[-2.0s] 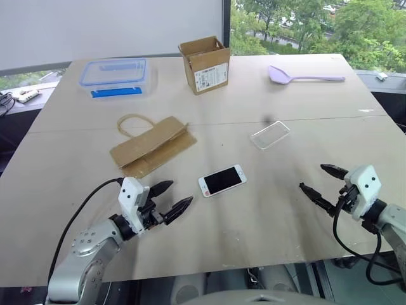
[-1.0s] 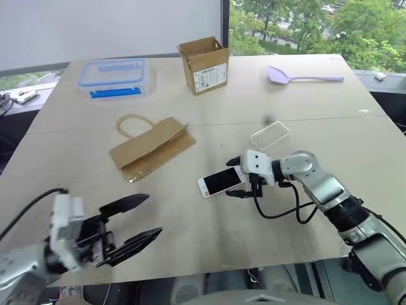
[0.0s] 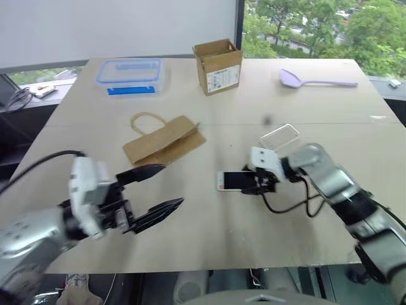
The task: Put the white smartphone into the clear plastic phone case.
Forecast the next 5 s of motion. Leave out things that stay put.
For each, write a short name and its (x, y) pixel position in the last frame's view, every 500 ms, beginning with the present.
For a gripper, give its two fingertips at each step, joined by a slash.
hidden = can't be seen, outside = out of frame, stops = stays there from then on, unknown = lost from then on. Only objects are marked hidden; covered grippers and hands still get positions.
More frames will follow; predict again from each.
white smartphone: (241, 181) (297, 187) (314, 183) (303, 184) (301, 186) (301, 186) (298, 185) (301, 185) stops
clear plastic phone case: (279, 138) (275, 136) (259, 135) (273, 135) (276, 135) (272, 134) (262, 132) (219, 158) (216, 165) (218, 167) (223, 170)
left gripper: (166, 166)/(184, 199) (220, 143)/(233, 167) (226, 150)/(235, 176) (240, 126)/(253, 149) (242, 133)/(253, 156) (259, 142)/(264, 153) (260, 146)/(262, 150) (218, 175)/(220, 178) (195, 147)/(197, 167) (202, 159)/(198, 179) (222, 169)/(214, 189)
right gripper: (242, 169)/(241, 191) (305, 182)/(295, 200) (318, 176)/(310, 196) (306, 174)/(303, 196) (305, 172)/(299, 199) (313, 163)/(297, 186) (316, 162)/(295, 184) (298, 175)/(281, 203) (290, 181)/(275, 211) stops

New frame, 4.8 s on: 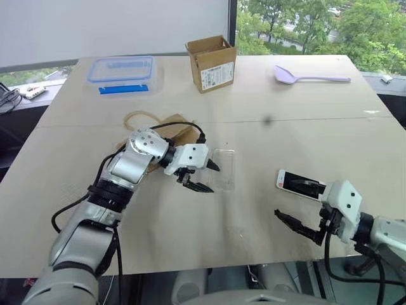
white smartphone: (301, 186) (301, 186) (300, 185) (299, 184) (301, 186) (298, 181) (295, 177) (278, 160) (248, 170) (243, 175) (244, 178)
clear plastic phone case: (223, 170) (225, 170) (223, 176) (230, 178) (235, 175) (234, 175) (234, 175) (232, 175) (234, 176) (235, 178) (236, 180)
left gripper: (220, 170)/(214, 192) (225, 165)/(213, 183) (232, 177)/(227, 187) (243, 184)/(244, 187) (251, 180)/(253, 194) (234, 176)/(239, 195) (216, 173)/(226, 196) (203, 172)/(215, 195) (197, 175)/(210, 197) (198, 175)/(212, 197) (201, 173)/(214, 195)
right gripper: (291, 182)/(275, 212) (291, 187)/(276, 220) (291, 186)/(276, 218) (291, 182)/(277, 214) (304, 182)/(291, 210) (302, 176)/(291, 201) (300, 170)/(292, 192) (281, 150)/(277, 172) (248, 158)/(250, 181) (240, 159)/(243, 183) (239, 159)/(241, 183)

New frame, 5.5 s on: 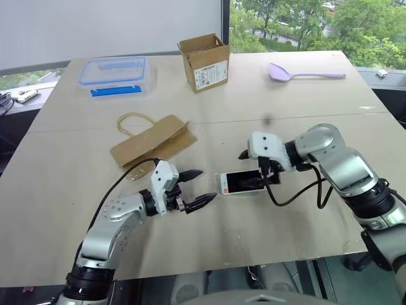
left gripper: (203, 172)/(217, 194) (203, 183)/(208, 191) (210, 190)/(212, 194) (212, 189)/(214, 193) (213, 188)/(215, 192) (210, 188)/(212, 193) (207, 189)/(209, 193) (206, 188)/(208, 191) stops
right gripper: (239, 158)/(239, 183) (229, 173)/(229, 179) (242, 153)/(242, 156) (249, 162)/(249, 164) (252, 174)/(251, 177) (250, 184)/(249, 188) (249, 194)/(248, 198) (246, 157)/(246, 160) (249, 150)/(248, 153) (253, 160)/(253, 163) (250, 166)/(250, 170)

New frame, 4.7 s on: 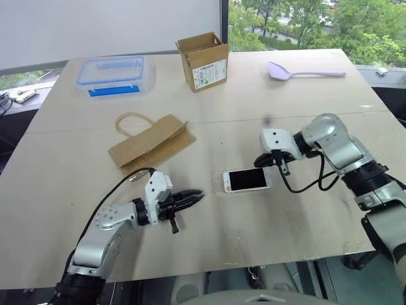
white smartphone: (247, 180) (247, 180) (247, 180) (249, 180) (248, 179) (246, 179) (239, 179) (233, 179) (235, 179) stops
left gripper: (202, 191)/(204, 194) (204, 188)/(207, 192) (207, 186)/(209, 190) (207, 185)/(209, 189) (209, 184)/(212, 188) (213, 183)/(215, 187) (213, 182)/(215, 185) (205, 180)/(207, 184) (222, 174)/(223, 178) (226, 180)/(228, 183) (225, 182)/(226, 185)
right gripper: (254, 163)/(254, 166) (245, 170)/(245, 173) (233, 180)/(233, 183) (239, 165)/(239, 168) (260, 170)/(260, 173) (267, 174)/(267, 177) (263, 177)/(263, 180) (256, 178)/(256, 181) (264, 172)/(264, 175) (252, 172)/(252, 175) (250, 173)/(250, 177)

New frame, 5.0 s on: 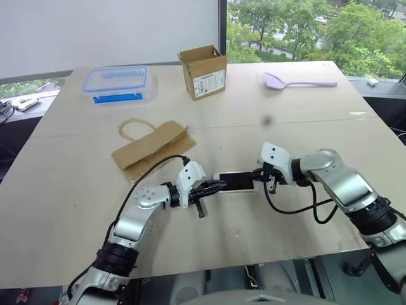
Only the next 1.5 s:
left gripper: (225, 182)/(226, 185) (225, 183)/(226, 186) (225, 152)/(227, 155) (195, 143)/(215, 156)
right gripper: (250, 173)/(250, 177) (244, 179)/(244, 182) (246, 172)/(246, 175) (294, 151)/(277, 170)

